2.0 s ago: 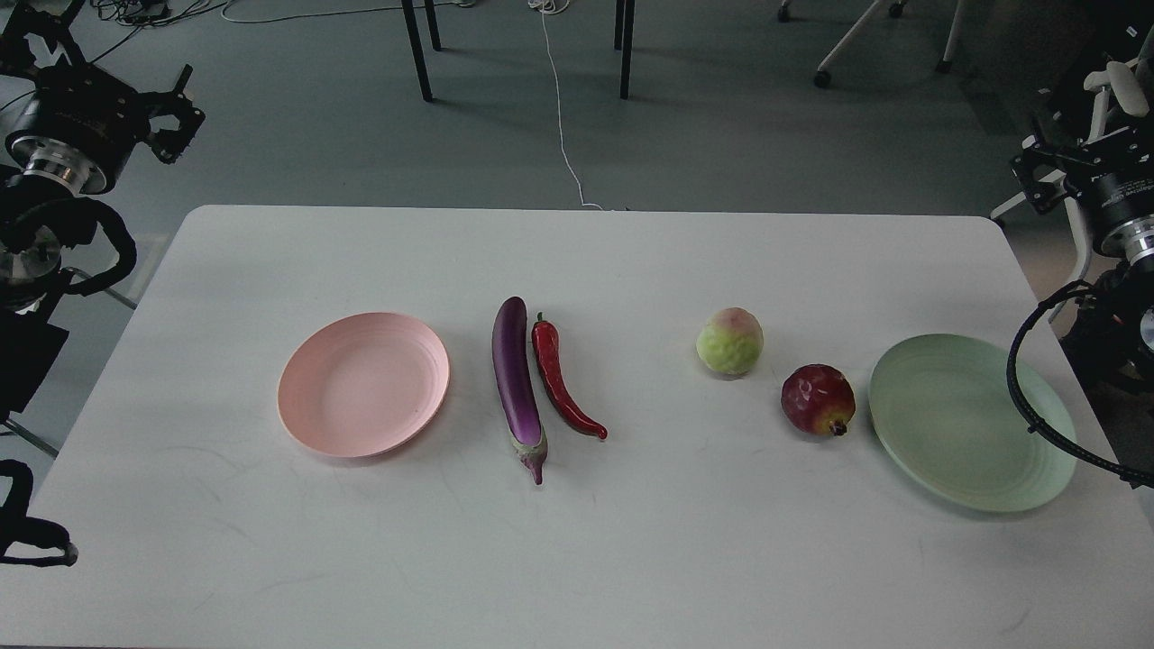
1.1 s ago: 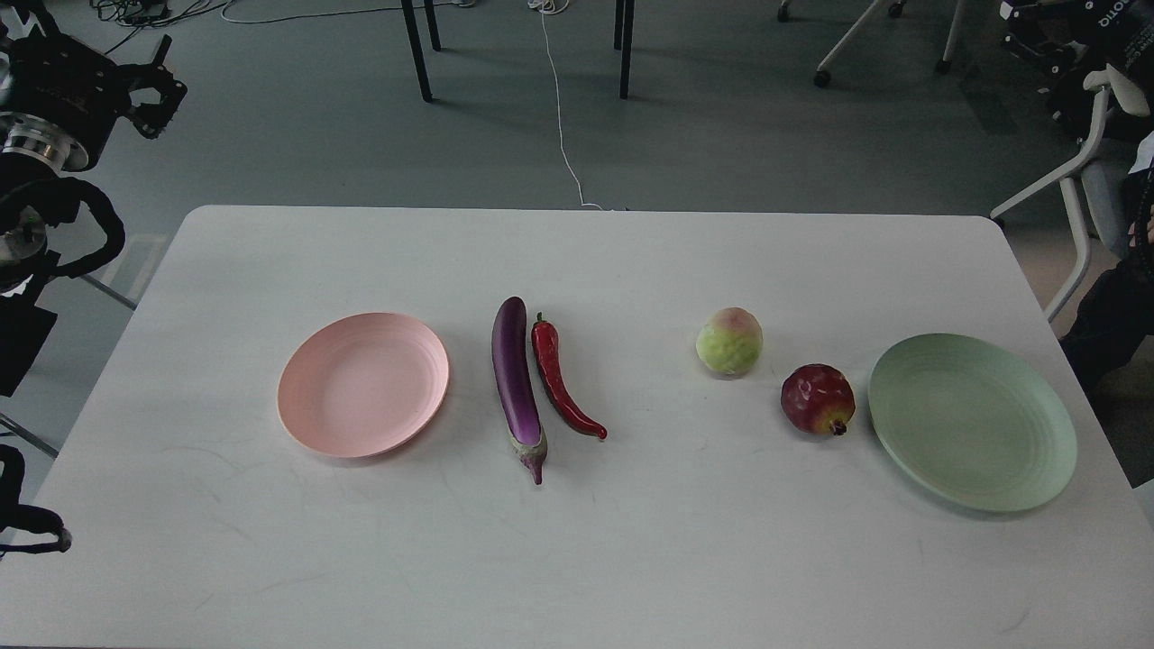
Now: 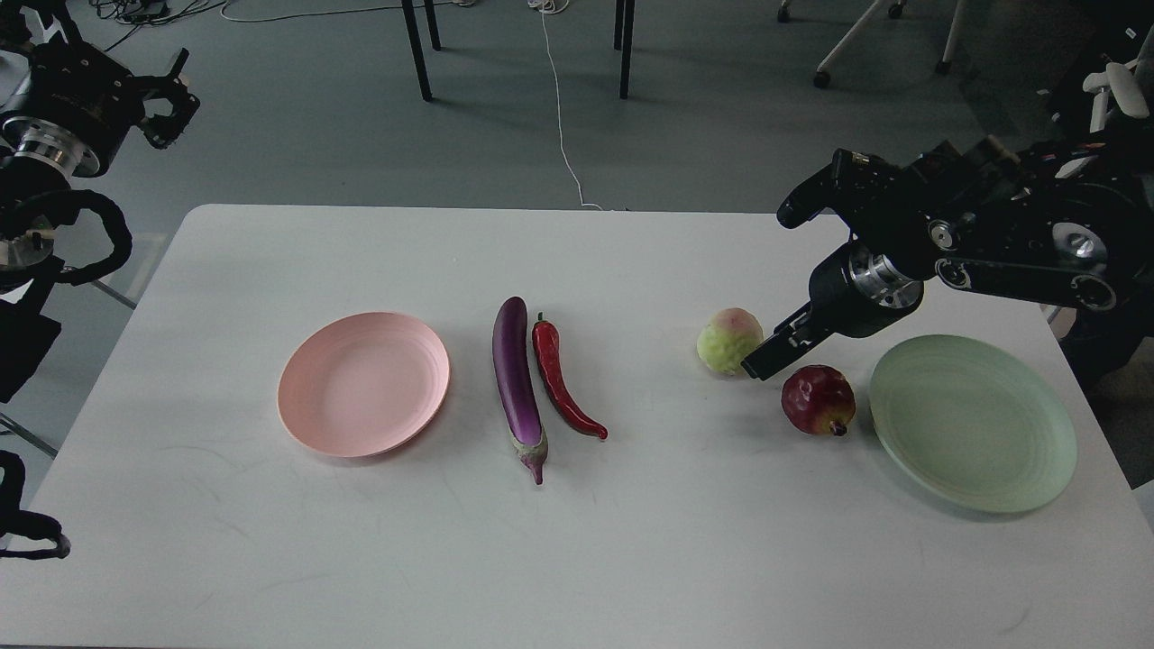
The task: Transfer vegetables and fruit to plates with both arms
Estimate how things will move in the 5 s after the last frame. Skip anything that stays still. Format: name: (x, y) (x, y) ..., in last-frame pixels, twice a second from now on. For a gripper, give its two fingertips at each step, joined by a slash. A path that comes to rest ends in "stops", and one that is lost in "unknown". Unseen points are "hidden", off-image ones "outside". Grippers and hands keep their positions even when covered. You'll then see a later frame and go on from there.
dark red pomegranate: (819, 400) (819, 400) (819, 400) (822, 397) (931, 348) (976, 414) (972, 417) stops
robot's left gripper: outside/(181, 47) outside/(169, 38) outside/(160, 42) outside/(158, 44) outside/(160, 40) outside/(169, 40) outside/(177, 42) outside/(186, 43) outside/(194, 44) outside/(203, 34) outside/(212, 36)
robot's right gripper: (744, 365)/(797, 324) (785, 399)/(837, 360) (789, 417)/(840, 382) (786, 405)/(815, 384) (907, 352)/(943, 332) (942, 424)/(993, 401) (933, 403)/(996, 378) (797, 321)/(852, 285) (703, 340)/(754, 304) (698, 347)/(749, 312) (706, 347)/(756, 315)

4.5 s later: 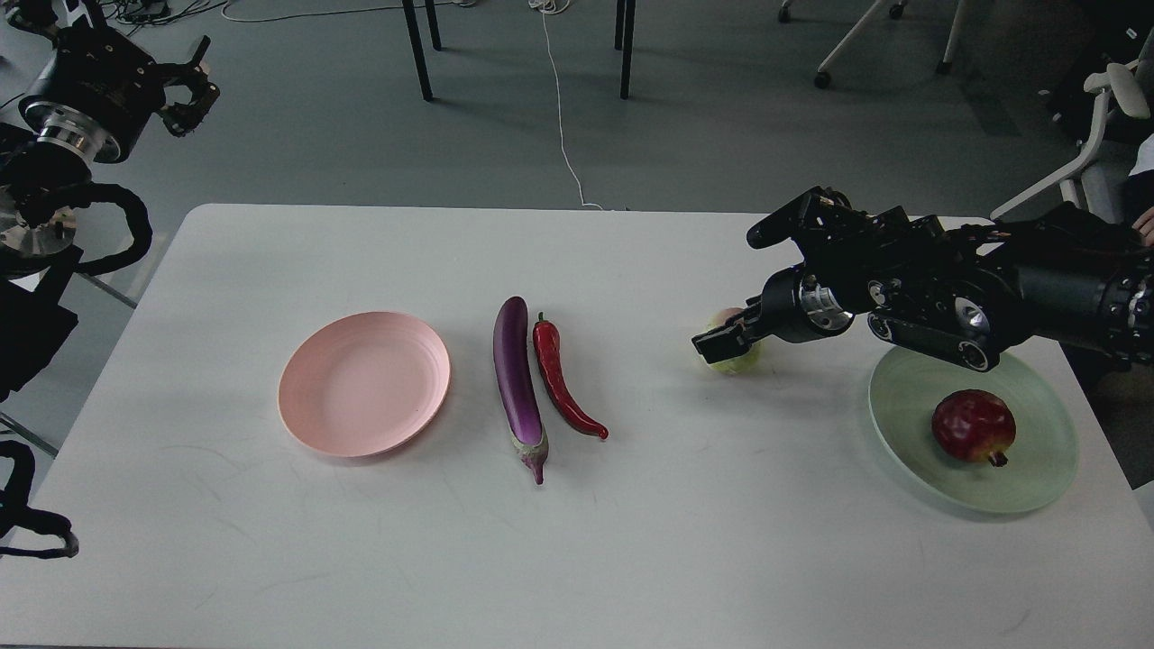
green-pink peach: (730, 341) (726, 339) (722, 336) (771, 306) (954, 336) (984, 377) (979, 379) stops
robot's left gripper: outside/(204, 34) outside/(212, 36) outside/(206, 35) outside/(200, 33) outside/(185, 32) outside/(182, 21) outside/(193, 20) outside/(235, 35) (411, 23)/(410, 107) (570, 296)/(516, 282) (586, 389)/(537, 348)
robot's right gripper: (698, 347)/(749, 312) (706, 348)/(756, 315) (706, 357)/(742, 334) (753, 315)/(789, 295) (935, 347)/(977, 335) (958, 386)/(1016, 372) (951, 374)/(1016, 361) (902, 215)/(961, 226) (898, 68)/(905, 134) (1022, 38)/(951, 111) (1120, 130)/(1023, 178)

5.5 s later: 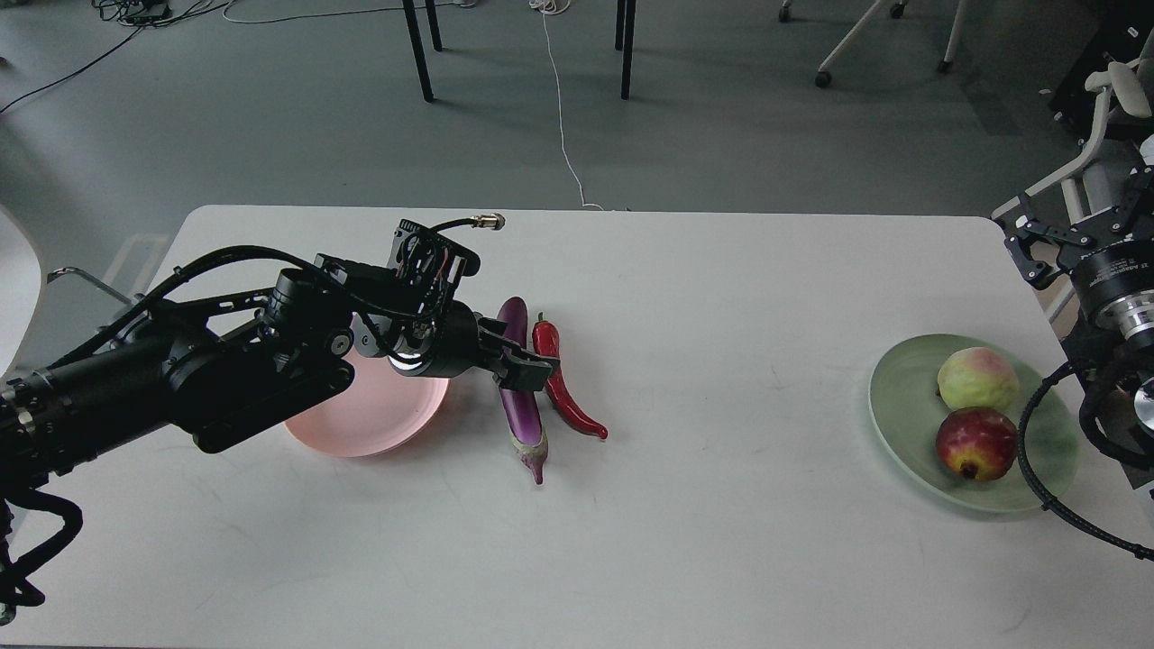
purple eggplant: (517, 386) (517, 386) (514, 364) (508, 323) (501, 281) (428, 317) (366, 368) (339, 391) stops
robot's left gripper: (549, 373)/(504, 345) (533, 368)/(488, 343) (521, 378)/(497, 363) (514, 368)/(505, 362) (510, 273)/(500, 267) (350, 353)/(336, 347) (365, 362)/(318, 347) (489, 310)/(443, 288) (570, 375)/(525, 347) (575, 373)/(530, 349) (563, 377)/(530, 361)
robot's right gripper: (1125, 146)/(1028, 192) (1128, 137)/(1030, 184) (1130, 135)/(1031, 182) (1133, 133)/(1034, 181) (1134, 128)/(1035, 175) (1128, 130)/(1030, 178) (1130, 127)/(1031, 176) (1130, 127)/(1032, 176) (1152, 117)/(1051, 166) stops

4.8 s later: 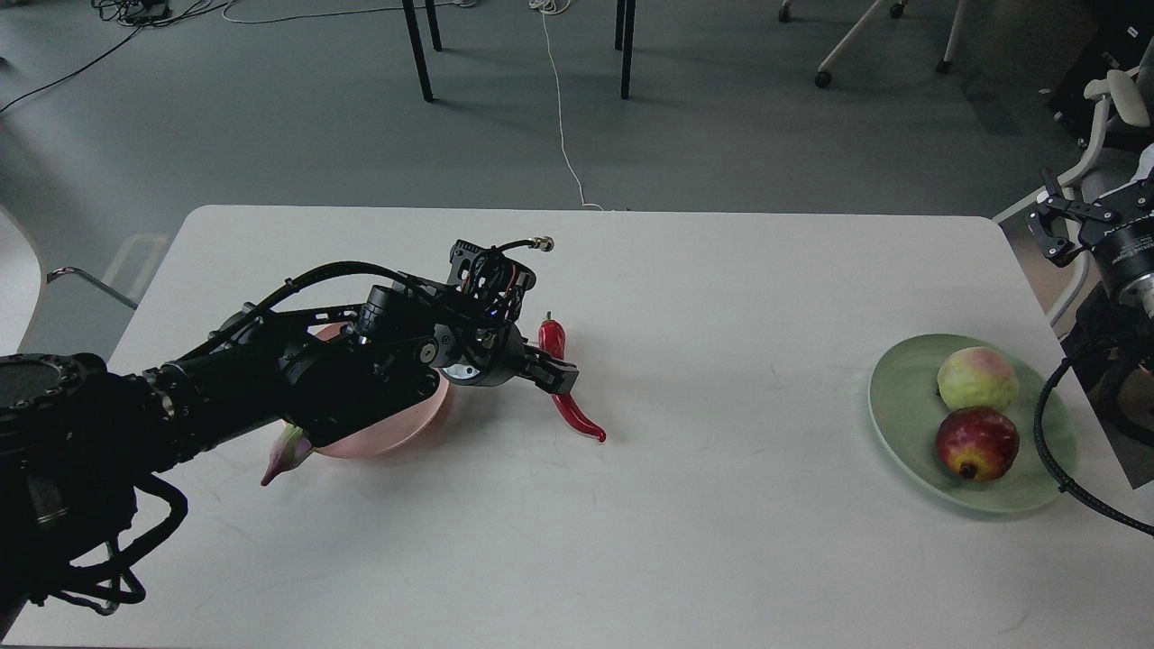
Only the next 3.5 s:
red chili pepper: (563, 379) (557, 376) (529, 358) (461, 375) (393, 391) (374, 397) stops
robot's left gripper: (568, 379)/(524, 358) (564, 376)/(550, 369) (528, 322)/(519, 318) (384, 361)/(369, 355) (391, 389)/(344, 372) (420, 241)/(363, 256) outside/(381, 84) outside/(343, 50)
robot's right gripper: (1151, 117)/(1049, 166) (1152, 116)/(1051, 165) (1152, 112)/(1050, 161) outside/(1053, 161) outside/(1053, 160) outside/(1055, 146) outside/(1066, 96) (1139, 48)/(1030, 101)

